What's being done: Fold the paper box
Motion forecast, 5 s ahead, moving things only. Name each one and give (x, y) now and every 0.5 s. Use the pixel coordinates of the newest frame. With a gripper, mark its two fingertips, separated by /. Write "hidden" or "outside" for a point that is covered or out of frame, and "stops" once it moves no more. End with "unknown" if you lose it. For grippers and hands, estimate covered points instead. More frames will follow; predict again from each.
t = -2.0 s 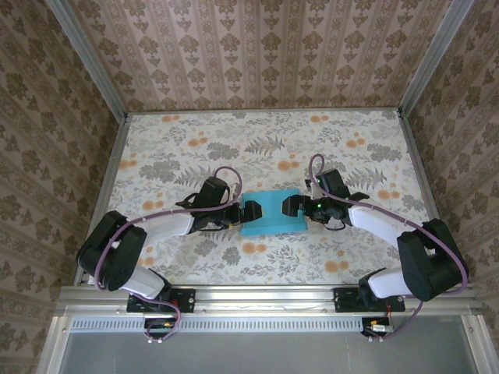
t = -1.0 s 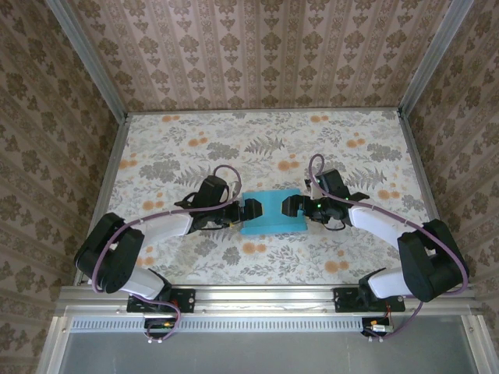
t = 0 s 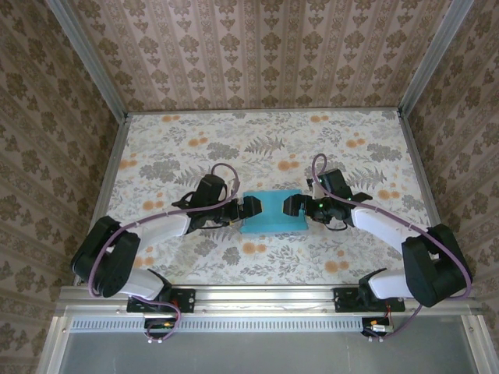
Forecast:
robot's left gripper: (243, 216)/(261, 209) (242, 220)/(261, 213) (244, 218)/(262, 212) (245, 217)/(263, 211) (245, 216)/(263, 209) (243, 208)/(260, 202) (242, 208)/(259, 201) (241, 208)/(259, 199) (241, 205)/(258, 195) stops
robot's right gripper: (284, 209)/(305, 214) (285, 210)/(307, 215) (284, 210)/(305, 215) (284, 211)/(305, 216) (285, 208)/(305, 213) (286, 203)/(307, 209) (287, 199)/(307, 206) (287, 200)/(306, 208) (286, 197)/(305, 206) stops

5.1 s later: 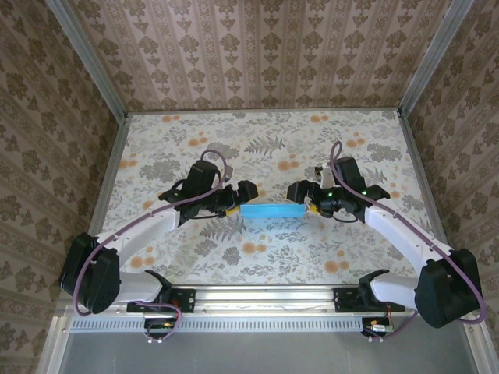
robot's left gripper: (240, 206)/(258, 195) (240, 203)/(258, 190) (240, 199)/(257, 187) (238, 199)/(255, 186) (222, 190)/(236, 188) (227, 191)/(236, 192) (233, 190)/(241, 193) (236, 192)/(242, 195) (236, 194)/(239, 195) stops
robot's right gripper: (286, 197)/(305, 207) (286, 194)/(305, 204) (286, 190)/(305, 201) (288, 189)/(306, 200) (301, 194)/(314, 197) (302, 197)/(310, 196) (304, 195)/(310, 195) (304, 197)/(308, 197) stops

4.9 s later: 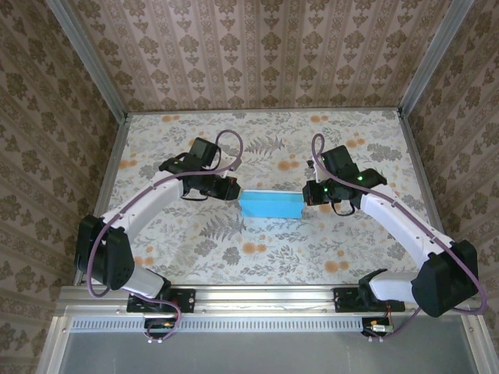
robot's left gripper: (239, 194)/(239, 194) (240, 196)/(240, 196) (240, 198)/(240, 198) (240, 198)/(240, 198) (240, 197)/(241, 198) (238, 197)/(242, 198) (239, 187)/(242, 187) (246, 187)/(249, 187) stops

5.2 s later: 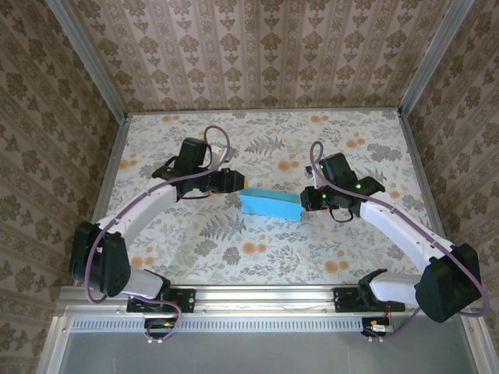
blue paper box: (271, 204) (271, 204) (271, 204) (272, 204) (272, 203) (272, 203) (271, 203) (271, 203) (272, 203) (271, 208) (272, 218)
robot's left gripper: (243, 185)/(247, 184) (245, 188)/(249, 187) (245, 191)/(248, 190) (245, 192)/(249, 192) (246, 188)/(250, 188) (238, 181)/(246, 180) (235, 190)/(244, 189) (238, 190)/(247, 189) (241, 192)/(247, 191) (240, 198)/(246, 198) (234, 219)/(248, 220)
robot's right gripper: (302, 201)/(303, 200) (302, 201)/(303, 201) (302, 201)/(303, 200) (303, 200)/(304, 200) (300, 196)/(303, 195) (296, 193)/(312, 193) (297, 199)/(314, 204) (296, 197)/(310, 202) (296, 198)/(306, 201) (295, 202)/(304, 204) (293, 218)/(309, 218)

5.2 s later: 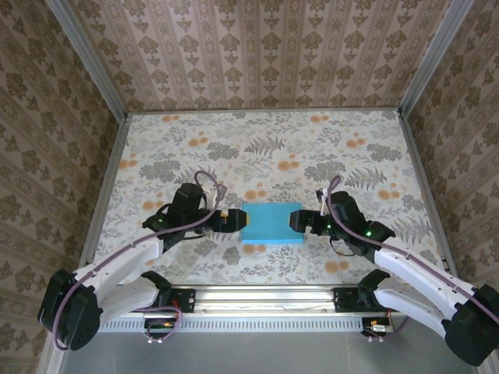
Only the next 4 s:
blue paper box: (272, 223) (272, 223) (273, 219) (274, 213) stops
robot's left gripper: (229, 217)/(247, 219) (233, 222)/(252, 220) (242, 220)/(261, 216) (245, 200)/(264, 195) (206, 180)/(228, 178) (153, 180)/(180, 176) (151, 181)/(177, 179) (152, 178)/(178, 178) (153, 177)/(179, 177)
robot's right gripper: (291, 218)/(313, 219) (286, 226)/(310, 228) (281, 225)/(304, 228) (280, 212)/(303, 216) (302, 193)/(329, 197) (325, 182)/(354, 185) (336, 177)/(365, 182) (340, 172)/(369, 175) (339, 174)/(367, 176)

